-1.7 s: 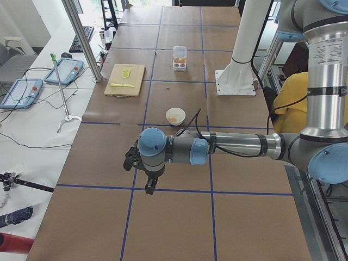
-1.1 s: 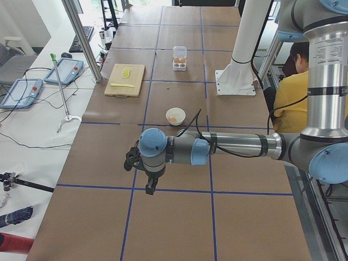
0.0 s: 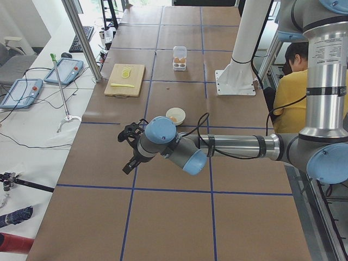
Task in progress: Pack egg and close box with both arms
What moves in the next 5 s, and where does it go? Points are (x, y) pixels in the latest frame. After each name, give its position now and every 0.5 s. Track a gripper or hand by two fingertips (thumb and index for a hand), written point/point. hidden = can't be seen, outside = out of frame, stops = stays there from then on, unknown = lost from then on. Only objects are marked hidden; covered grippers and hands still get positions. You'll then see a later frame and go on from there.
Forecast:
robot's left gripper: (128, 169)/(143, 155) (127, 158)/(142, 145) (137, 138)/(149, 125) (153, 121)/(160, 109) (165, 116)/(169, 107) (169, 117)/(172, 108) (172, 117)/(176, 109) (173, 118)/(176, 111) (173, 119)/(176, 112) stops

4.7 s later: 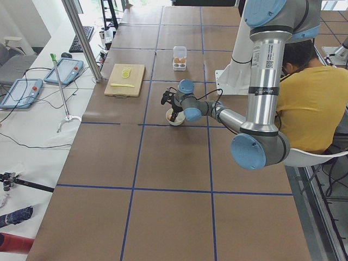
brown egg: (172, 119) (172, 119) (172, 119) (172, 118) (172, 117) (171, 116) (170, 105) (168, 91) (168, 75) (171, 64) (175, 62)
human hand: outside outside outside outside outside (282, 87)/(278, 83) (281, 91)/(278, 88) (281, 95)/(277, 94) outside outside outside
robot's left gripper: (172, 121)/(176, 113) (171, 122)/(175, 114) (169, 121)/(173, 114) (169, 121)/(173, 114) (170, 120)/(173, 114) (170, 119)/(173, 114) (171, 114)/(175, 108) (163, 92)/(167, 87) (161, 70)/(166, 65) (171, 60)/(176, 57) (176, 56)/(181, 54)

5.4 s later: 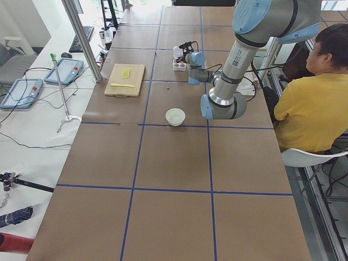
robot's left gripper: (178, 59)/(183, 57) (179, 61)/(184, 59) (179, 61)/(184, 59) (179, 61)/(184, 59) (179, 61)/(184, 59) (178, 61)/(185, 59) (176, 60)/(186, 56) (170, 59)/(180, 55) (156, 76)/(166, 71) (139, 103)/(150, 95) (141, 149)/(150, 136)

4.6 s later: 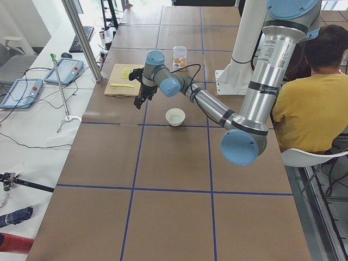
human hand: outside outside outside outside outside outside outside (298, 64)/(302, 54) (287, 67)/(293, 53) (290, 66)/(295, 53) (299, 63)/(302, 53)
robot's left gripper: (139, 109)/(149, 101) (141, 156)/(150, 143) (145, 189)/(153, 170) (149, 184)/(154, 164) (145, 180)/(151, 160) (144, 179)/(151, 159) (142, 179)/(149, 159) (142, 179)/(149, 159) (142, 180)/(149, 160) (143, 181)/(150, 161) (144, 183)/(151, 163)
robot's right gripper: (175, 5)/(173, 2) (175, 5)/(172, 1) (173, 7)/(172, 3) (175, 23)/(175, 20) (180, 45)/(180, 41) (179, 53)/(180, 50) (175, 51)/(176, 46) (169, 35)/(168, 29) (172, 10)/(170, 4) (181, 5)/outside (182, 5)/outside

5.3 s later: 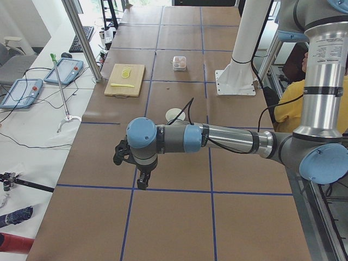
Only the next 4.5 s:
human hand: (303, 62)/(306, 53) (303, 62)/(306, 53) (301, 69)/(307, 53) (302, 70)/(308, 55) (304, 68)/(308, 58) (306, 67)/(308, 60) outside outside outside (299, 105)/(302, 101)

